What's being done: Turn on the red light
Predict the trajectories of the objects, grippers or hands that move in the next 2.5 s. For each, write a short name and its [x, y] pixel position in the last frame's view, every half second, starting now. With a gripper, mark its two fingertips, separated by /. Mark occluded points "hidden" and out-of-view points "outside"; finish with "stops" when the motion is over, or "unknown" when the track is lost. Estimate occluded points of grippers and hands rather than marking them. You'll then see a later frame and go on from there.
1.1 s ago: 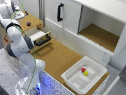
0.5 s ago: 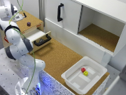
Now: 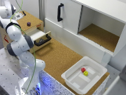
gripper: [13, 19]/[6, 22] [11, 18]/[4, 21] [9, 17]/[3, 20] [8, 17]/[4, 19] [5, 19]/[5, 19] [7, 19]/[7, 19]

